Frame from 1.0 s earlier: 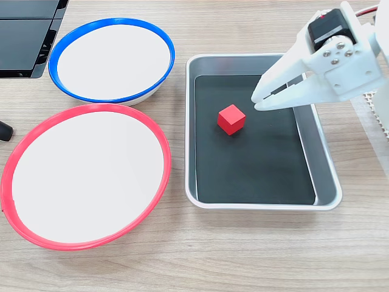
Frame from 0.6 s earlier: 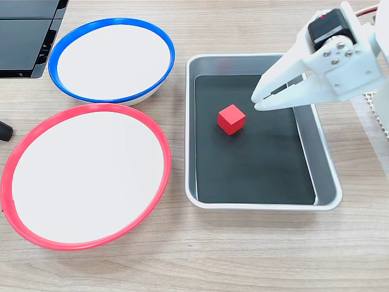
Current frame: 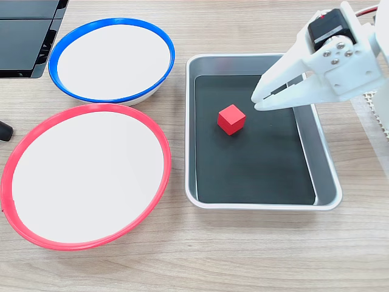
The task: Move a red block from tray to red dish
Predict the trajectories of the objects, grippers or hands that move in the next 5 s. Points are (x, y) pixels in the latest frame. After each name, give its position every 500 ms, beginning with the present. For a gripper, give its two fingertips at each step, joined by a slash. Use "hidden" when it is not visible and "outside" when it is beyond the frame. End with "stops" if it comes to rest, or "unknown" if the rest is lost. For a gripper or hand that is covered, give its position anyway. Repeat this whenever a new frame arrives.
red cube block: (232, 119) (232, 119) (232, 119) (232, 119) (203, 117) (154, 113) (106, 109) (84, 164) (79, 193) stops
gripper: (258, 90)/(258, 89) (259, 92)/(259, 92) (249, 39)/(249, 39) (243, 96)/(223, 106) (243, 115)/(225, 128) (246, 119)/(240, 124) (147, 92)/(134, 93) (88, 152)/(73, 157) (10, 101)/outside outside (254, 87)/(254, 87)

